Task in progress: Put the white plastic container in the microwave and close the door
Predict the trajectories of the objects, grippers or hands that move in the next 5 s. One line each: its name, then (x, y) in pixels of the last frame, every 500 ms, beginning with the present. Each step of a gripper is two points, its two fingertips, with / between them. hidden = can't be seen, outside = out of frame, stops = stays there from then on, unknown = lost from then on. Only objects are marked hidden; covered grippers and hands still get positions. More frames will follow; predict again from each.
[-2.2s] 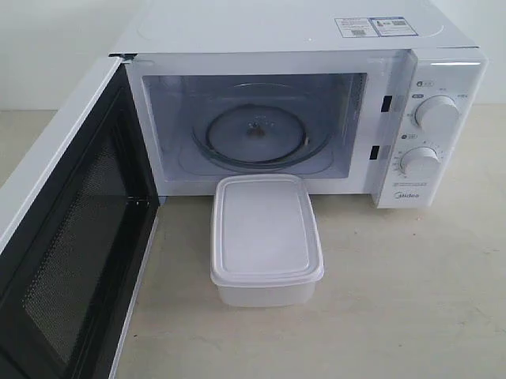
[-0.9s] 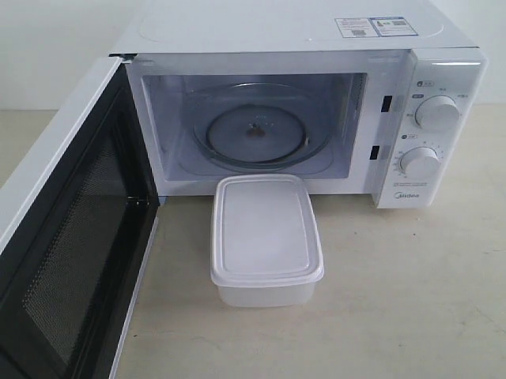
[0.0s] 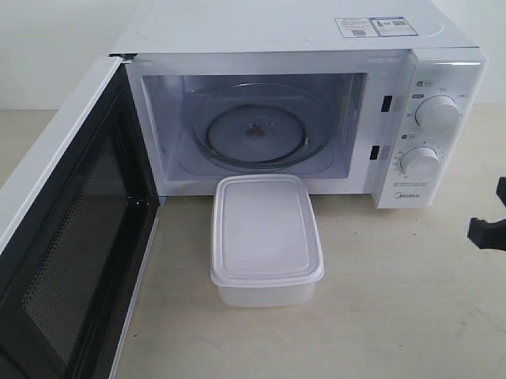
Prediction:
white plastic container: (266, 241) (266, 241) (266, 241) (266, 241) (266, 241) (265, 241) (263, 241) (260, 241) (255, 240) (250, 237) (245, 235)
robot's right gripper: (503, 184)/(503, 184) (440, 220)/(440, 220) (349, 210)/(349, 210) (354, 230)/(354, 230) (330, 238)/(330, 238) (318, 229)/(328, 248) (302, 208)/(313, 229) (303, 225)/(316, 245) (290, 234)/(306, 253) (297, 241)/(299, 243) (293, 237)/(294, 239)

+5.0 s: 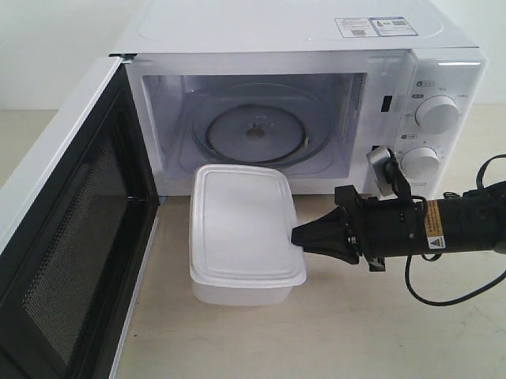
white plastic container: (245, 235) (236, 211) (230, 181) (242, 146) (263, 129) (247, 125) (247, 126) (235, 127) (234, 132) stops
robot's right gripper: (293, 237)/(294, 239) (289, 216)/(290, 218) (275, 193)/(276, 195) (276, 158)/(277, 160) (295, 139)/(296, 142) (271, 139)/(272, 142) (268, 140)/(269, 142) (262, 133)/(264, 136) (258, 115)/(273, 141) (246, 139)/(268, 153) (234, 173)/(234, 173)

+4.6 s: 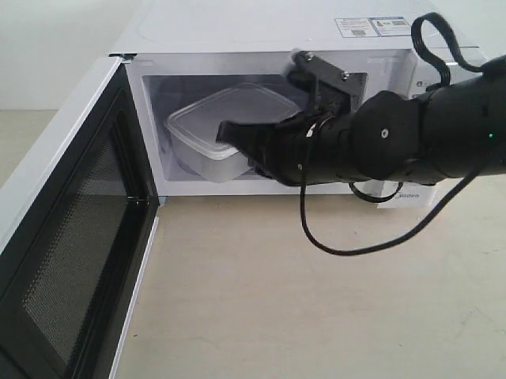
white plastic container: (232, 132) (232, 132) (232, 129) (232, 123) (234, 119) stops
microwave door: (73, 237) (73, 237) (73, 237) (73, 237) (73, 237) (73, 237) (73, 237) (72, 237) (71, 237) (71, 237) (85, 236)
robot's right gripper: (251, 162)/(258, 164) (235, 173)/(235, 173) (225, 165)/(225, 165) (215, 141)/(215, 141) (238, 176)/(238, 176) (288, 236)/(288, 236) (300, 253)/(300, 253) (300, 253)/(300, 253) (297, 240)/(297, 240) (341, 149)/(341, 149) (463, 148)/(463, 148)

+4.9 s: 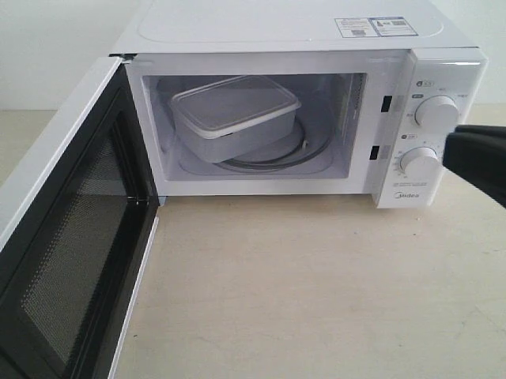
microwave door: (71, 237) (138, 233) (200, 226) (242, 201) (249, 185) (253, 169) (257, 154) (258, 144) (258, 136) stops
robot's left gripper: outside (42, 213)/(45, 212) (64, 185)/(66, 185) outside outside outside outside outside stops
robot's right gripper: (446, 143)/(446, 143) (473, 162)/(473, 162) (478, 149)/(478, 149) (434, 162)/(434, 162) (266, 187)/(266, 187) (309, 134)/(309, 134) (349, 108)/(349, 108) (365, 90)/(365, 90) (342, 85)/(342, 85) (338, 104)/(338, 104) (361, 156)/(361, 156)

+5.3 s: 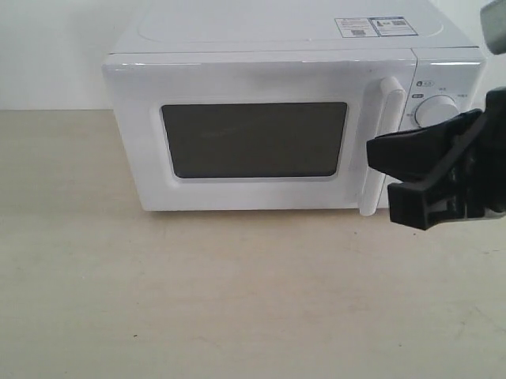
robot's right gripper: (371, 148)/(371, 148) (466, 106)/(466, 106) outside outside outside outside stops

